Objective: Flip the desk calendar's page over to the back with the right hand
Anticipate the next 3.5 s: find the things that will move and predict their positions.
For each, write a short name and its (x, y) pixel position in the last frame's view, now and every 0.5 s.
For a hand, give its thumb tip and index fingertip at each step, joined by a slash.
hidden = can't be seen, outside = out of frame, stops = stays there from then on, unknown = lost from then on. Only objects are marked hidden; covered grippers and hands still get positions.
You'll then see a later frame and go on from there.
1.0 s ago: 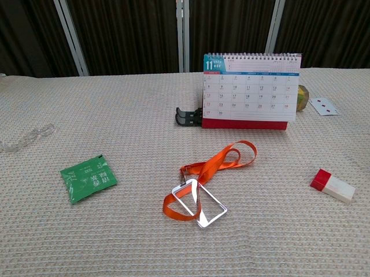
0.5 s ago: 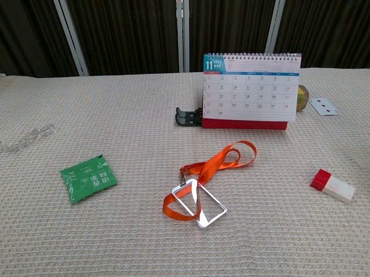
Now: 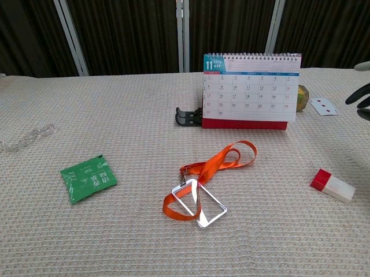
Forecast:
white desk calendar page: (251, 88) (251, 88) (251, 88) (253, 79) (251, 25) (256, 28) (252, 40) hidden
five-fingered robot hand: (358, 112)/(346, 103) (326, 135)/(345, 157) (301, 138)/(318, 159) (282, 130)/(297, 152) (271, 69)/(277, 80) (266, 45)/(262, 28) (261, 73)/(260, 42) (261, 83)/(264, 50)

